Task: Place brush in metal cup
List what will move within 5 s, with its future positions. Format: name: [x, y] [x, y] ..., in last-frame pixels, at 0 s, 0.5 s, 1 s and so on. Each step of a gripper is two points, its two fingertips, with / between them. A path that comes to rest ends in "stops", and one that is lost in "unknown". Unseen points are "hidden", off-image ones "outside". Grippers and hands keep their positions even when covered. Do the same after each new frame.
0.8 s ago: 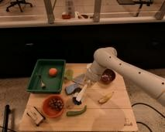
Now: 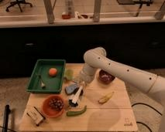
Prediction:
white dish brush with dark bristles: [77, 96] [76, 95] [75, 95] [75, 95] [76, 95] [76, 98] [77, 100] [79, 103] [81, 105] stops
green cucumber: [77, 112] [77, 112] [77, 112] [77, 112] [77, 112] [77, 112] [77, 112] [78, 114] [78, 119] [78, 121] [78, 121]
robot's right gripper: [82, 88]/[81, 88] [80, 88]/[79, 88] [80, 89]/[79, 88] [81, 89]/[78, 88] [86, 91]/[74, 86] [88, 91]/[72, 85] stops

